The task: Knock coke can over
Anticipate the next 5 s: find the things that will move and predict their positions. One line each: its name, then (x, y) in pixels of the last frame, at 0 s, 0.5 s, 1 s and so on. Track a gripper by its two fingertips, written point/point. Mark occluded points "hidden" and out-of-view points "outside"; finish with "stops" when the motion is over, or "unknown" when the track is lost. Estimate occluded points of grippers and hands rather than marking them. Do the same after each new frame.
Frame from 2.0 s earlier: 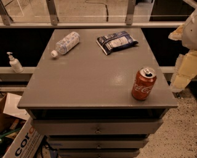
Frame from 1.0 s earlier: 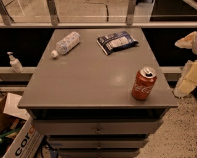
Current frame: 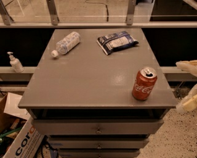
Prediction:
red coke can: (144, 84) (144, 84) (144, 84) (144, 84) (144, 84) (144, 84) (144, 84) (146, 80) (152, 69) (155, 57) (150, 54)
robot gripper: (176, 64)/(179, 110) (174, 62)/(176, 108) (173, 64)/(171, 108) (168, 65)/(163, 107) (159, 66)/(151, 106) (151, 69)/(141, 103) (142, 77)/(133, 95) (144, 75)/(136, 87) (148, 64)/(142, 77) (151, 53)/(148, 67) (145, 50)/(146, 65)

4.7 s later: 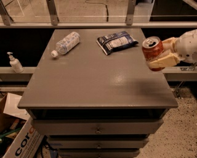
red coke can: (154, 54) (148, 55) (143, 62) (139, 72) (137, 80) (137, 87) (138, 91) (139, 93) (139, 93) stops
robot gripper: (149, 50)/(148, 64) (143, 50)/(145, 66) (137, 56)/(143, 73) (133, 65)/(141, 83) (130, 74)/(140, 91) (129, 81)/(140, 98) (129, 84)/(142, 102) (129, 84)/(145, 105) (128, 79)/(152, 109) (127, 75)/(158, 113) (130, 68)/(161, 111)

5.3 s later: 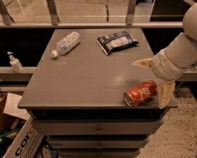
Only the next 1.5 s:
robot gripper: (133, 64)/(161, 108) (147, 58)/(165, 105) (160, 60)/(170, 108) (169, 63)/(173, 112)

